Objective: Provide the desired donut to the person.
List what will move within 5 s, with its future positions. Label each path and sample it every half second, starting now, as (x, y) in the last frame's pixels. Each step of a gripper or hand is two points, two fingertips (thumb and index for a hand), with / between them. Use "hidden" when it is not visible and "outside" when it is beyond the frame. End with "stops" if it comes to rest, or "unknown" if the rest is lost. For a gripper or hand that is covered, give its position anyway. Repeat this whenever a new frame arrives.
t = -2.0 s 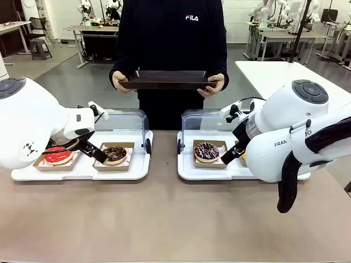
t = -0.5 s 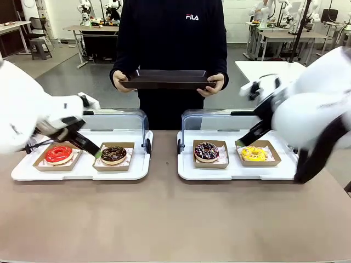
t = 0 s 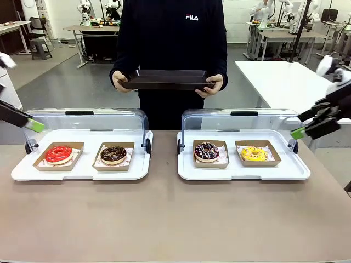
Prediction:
hand on the left: (127, 81)/(131, 90) (127, 82)/(131, 90) (127, 82)/(131, 90) (127, 82)/(131, 91) (127, 82)/(131, 91) (124, 77)/(128, 86) (133, 76)/(135, 85) (133, 76)/(135, 85) (125, 75)/(128, 85) stops
hand on the right: (207, 81)/(204, 88) (207, 81)/(204, 89) (207, 81)/(204, 89) (207, 81)/(204, 89) (207, 81)/(204, 89) (212, 90)/(214, 107) (211, 93)/(212, 110) (210, 94)/(211, 111) (206, 95)/(211, 111) stops
robot's left gripper: (45, 130)/(34, 122) (7, 119)/outside (2, 116)/outside stops
robot's right gripper: (300, 119)/(293, 135) (321, 113)/(315, 128) (319, 108)/(314, 124) (315, 108)/(310, 124) (317, 107)/(311, 124) (317, 108)/(311, 125) (317, 109)/(312, 125) (317, 109)/(312, 125) (308, 107)/(303, 126) (234, 131)/(231, 156) (226, 153)/(227, 176)

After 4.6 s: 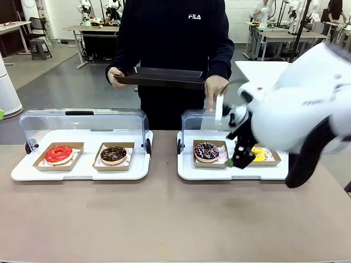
boxed chocolate donut with pink and white sprinkles: (211, 154) (211, 154) (211, 154) (211, 154) (211, 154) (211, 154) (209, 152) (211, 150) (215, 139) (222, 124) (226, 114)
hand on the right: (206, 95)/(211, 111) (206, 94)/(210, 111) (206, 94)/(210, 111) (205, 94)/(210, 111) (205, 94)/(211, 111) (205, 94)/(210, 110) (205, 94)/(210, 110) (204, 94)/(209, 107) (204, 89)/(207, 99) (204, 82)/(205, 89) (204, 83)/(206, 89)
robot's right gripper: (229, 140)/(228, 164) (225, 152)/(226, 174) (224, 150)/(226, 172) (219, 147)/(221, 166) (222, 150)/(224, 167) (222, 156)/(224, 168) (223, 163)/(223, 164) (222, 161)/(223, 161) (235, 154)/(235, 155) (246, 134)/(246, 135) (250, 129)/(250, 129)

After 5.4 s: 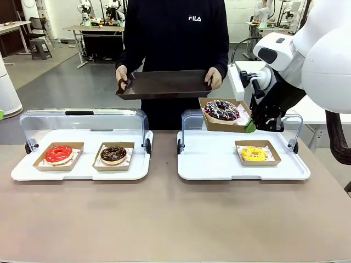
boxed chocolate donut with pink and white sprinkles: (225, 115) (225, 115) (225, 115) (221, 112) (202, 95) (186, 90) (185, 94) (186, 95) (187, 97) (187, 96) (188, 93)
dark brown serving tray: (164, 84) (162, 100) (163, 103) (163, 103) (163, 103) (163, 103) (163, 103) (163, 102) (163, 101) (163, 99) (164, 96)
hand on the left: (126, 80)/(124, 89) (114, 94)/(112, 104) (114, 96)/(113, 107) (113, 95)/(113, 107) (110, 93)/(113, 107) (110, 93)/(112, 107) (110, 93)/(113, 106) (110, 92)/(113, 106) (111, 91)/(113, 105) (113, 89)/(115, 103) (116, 87)/(118, 99)
hand on the right: (206, 81)/(210, 88) (215, 95)/(220, 104) (217, 97)/(220, 105) (217, 97)/(221, 105) (217, 97)/(221, 105) (217, 99)/(222, 105) (217, 98)/(221, 105) (217, 97)/(221, 104) (217, 96)/(220, 103) (216, 95)/(219, 102) (213, 93)/(217, 100)
robot's right gripper: (249, 129)/(249, 130) (249, 129)/(249, 130) (249, 129)/(249, 130) (249, 129)/(249, 129) (217, 105)/(217, 105) (201, 99)/(201, 99) (200, 105)/(200, 105) (202, 94)/(202, 110) (204, 89)/(205, 106) stops

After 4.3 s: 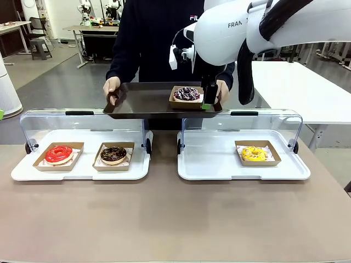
boxed chocolate donut with pink and white sprinkles: (187, 98) (187, 94) (188, 91) (188, 88) (189, 89) (190, 89) (193, 88) (197, 87) (200, 86) (203, 85) (203, 85)
dark brown serving tray: (163, 100) (164, 97) (165, 94) (166, 90) (167, 90) (168, 90) (171, 90) (176, 90) (179, 88) (182, 87) (182, 88)
hand on the left: (111, 90)/(114, 104) (115, 88)/(117, 100) (118, 86)/(120, 96) (122, 83)/(124, 93) (122, 83)/(124, 93) (123, 83)/(125, 92) (126, 83)/(129, 92) (126, 84)/(129, 94) (120, 86)/(116, 98) (117, 93)/(112, 108) (120, 92)/(112, 108)
hand on the right: (217, 96)/(220, 103) (214, 94)/(218, 101) (212, 92)/(216, 99) (210, 90)/(214, 97) (210, 91)/(215, 97) (211, 90)/(215, 95) (216, 87)/(219, 94) (221, 87)/(223, 93) (223, 86)/(226, 93) (227, 87)/(229, 93) (227, 87)/(228, 94)
robot's right gripper: (204, 88)/(205, 107) (204, 88)/(205, 107) (204, 88)/(205, 107) (242, 86)/(242, 107) (290, 105)/(294, 128) (297, 116)/(300, 134) (304, 116)/(304, 131) (308, 112)/(305, 126) stops

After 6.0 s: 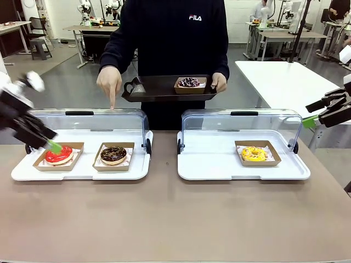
boxed chocolate donut with yellow sprinkles: (114, 157) (114, 157) (114, 157) (114, 157) (114, 157) (114, 157) (114, 157) (113, 156) (112, 155) (110, 150) (97, 132)
hand on the left: (118, 91)/(112, 109) (118, 91)/(112, 109) (119, 91)/(112, 109) (118, 91)/(112, 109) (118, 91)/(112, 109) (119, 91)/(112, 109) (119, 91)/(112, 109) (120, 91)/(112, 109) (120, 91)/(112, 109) (120, 91)/(113, 108) (125, 89)/(118, 101)
robot's left gripper: (62, 153)/(58, 139) (85, 185)/(83, 167) (90, 182)/(91, 163) (89, 181)/(91, 161) (92, 174)/(97, 156) (93, 173)/(97, 154) (96, 166)/(96, 165) (97, 170)/(98, 168) (99, 167)/(99, 167) (95, 163)/(95, 163) (84, 156)/(84, 156)

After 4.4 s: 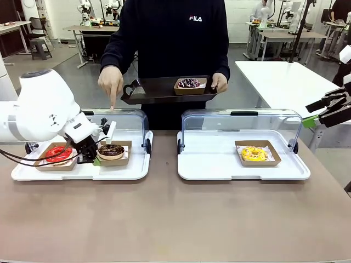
boxed chocolate donut with pink and white sprinkles: (190, 86) (190, 86) (190, 87) (190, 87) (191, 87) (191, 91) (191, 96) stops
boxed chocolate donut with yellow sprinkles: (112, 153) (99, 136) (87, 119) (85, 117) (85, 117) (85, 117) (85, 117) (85, 117) (112, 87) (126, 90) (140, 93)
dark brown serving tray: (169, 90) (169, 90) (169, 90) (169, 90) (170, 90) (169, 94) (167, 98) stops
hand on the left: (120, 91)/(112, 109) (124, 89)/(117, 102) (128, 87)/(122, 96) (127, 85)/(123, 94) (125, 84)/(125, 93) (119, 86)/(122, 96) (113, 89)/(117, 101) stops
hand on the right: (213, 87)/(217, 92) (214, 87)/(217, 93) (214, 87)/(217, 93) (214, 88)/(217, 93) (216, 84)/(218, 93) (217, 88)/(221, 99) (219, 95)/(224, 106) (218, 95)/(223, 106) (215, 96)/(222, 106) stops
robot's left gripper: (97, 164)/(98, 164) (85, 161)/(85, 161) (67, 134)/(67, 133) (64, 134)/(64, 133) (64, 133)/(64, 133) (64, 133)/(64, 133) (64, 133)/(64, 133) (64, 133)/(64, 133) (92, 102)/(92, 102) (131, 92)/(131, 92) (130, 101)/(130, 98)

